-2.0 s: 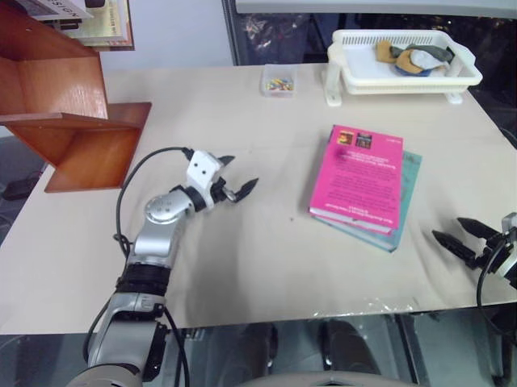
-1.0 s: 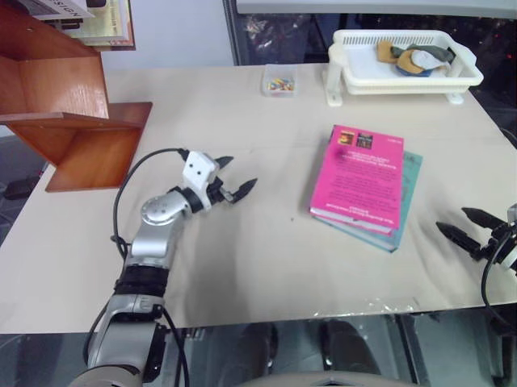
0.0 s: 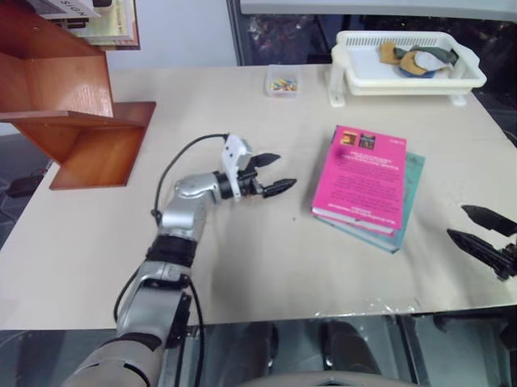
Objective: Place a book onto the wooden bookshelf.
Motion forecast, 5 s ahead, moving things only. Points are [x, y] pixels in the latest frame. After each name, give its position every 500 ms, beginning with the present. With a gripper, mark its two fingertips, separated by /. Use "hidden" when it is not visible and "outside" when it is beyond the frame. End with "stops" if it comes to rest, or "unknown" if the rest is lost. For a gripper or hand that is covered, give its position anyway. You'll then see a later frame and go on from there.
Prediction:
pink hardcover book: [359, 178] [359, 178] [359, 178] [356, 172] [348, 171] [348, 171] [348, 171] [354, 171] [361, 173] [364, 172] [353, 164]
left gripper: [281, 156]/[297, 181] [318, 148]/[335, 168] [332, 151]/[351, 168] [330, 161]/[343, 163] [336, 159]/[347, 152] [310, 157]/[324, 145] [305, 172]/[321, 156] [322, 172]/[338, 156] [326, 177]/[340, 163] [329, 178]/[337, 172] [319, 174]/[326, 166]
right gripper: [447, 230]/[460, 206] [466, 255]/[475, 223] [464, 256]/[476, 226] [465, 256]/[478, 227] [466, 255]/[479, 227] [463, 251]/[477, 224] [462, 248]/[476, 222] [462, 254]/[476, 226] [461, 263]/[477, 235] [464, 261]/[482, 233] [465, 251]/[480, 223]

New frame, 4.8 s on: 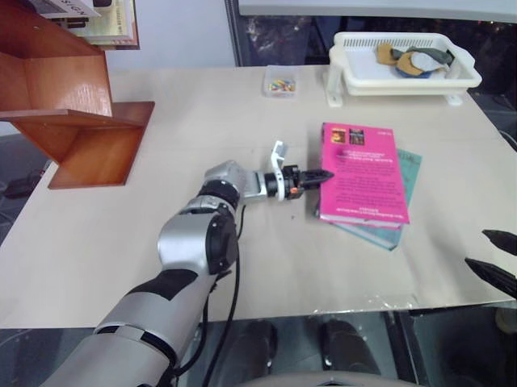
pink hardcover book: [362, 174] [338, 149] [318, 114] [298, 79] [280, 52] [213, 69] [147, 85] [116, 90] [87, 86] [66, 87] [57, 96]
left gripper: [327, 181]/[334, 174] [307, 163]/[313, 154] [289, 124]/[294, 122] [271, 85]/[276, 90] [255, 50]/[258, 63] [187, 64]/[188, 78] [119, 78]/[117, 92] [88, 82]/[87, 97] [56, 80]/[57, 97] [33, 82]/[36, 99] [24, 88]/[26, 106]
right gripper: [464, 259]/[482, 231] [467, 239]/[476, 210] [450, 217]/[456, 192] [434, 195]/[435, 173] [420, 173]/[418, 154] [406, 152]/[403, 132] [392, 132]/[388, 111] [390, 122]/[386, 96] [399, 120]/[395, 94] [403, 121]/[400, 96] [404, 123]/[402, 98]

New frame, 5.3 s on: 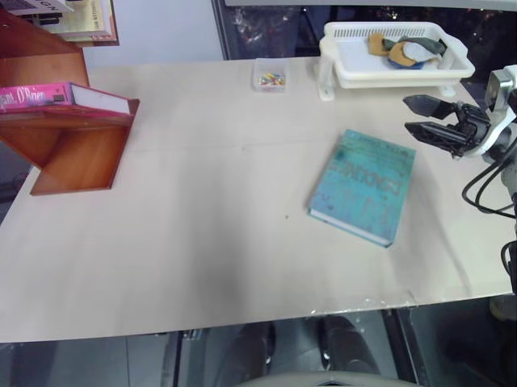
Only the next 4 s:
left gripper: [18, 92]/[19, 110] [15, 82]/[18, 119] [27, 68]/[38, 127] [82, 64]/[104, 126] [107, 72]/[139, 110] [113, 75]/[158, 87] [105, 78]/[156, 77] [144, 104]/[189, 108] [204, 139]/[239, 151]
right gripper: [405, 125]/[403, 99] [406, 124]/[405, 99] [414, 120]/[409, 95] [424, 110]/[408, 77] [425, 113]/[410, 83] [426, 118]/[413, 89] [427, 120]/[417, 93] [428, 136]/[424, 114] [427, 160]/[432, 141]

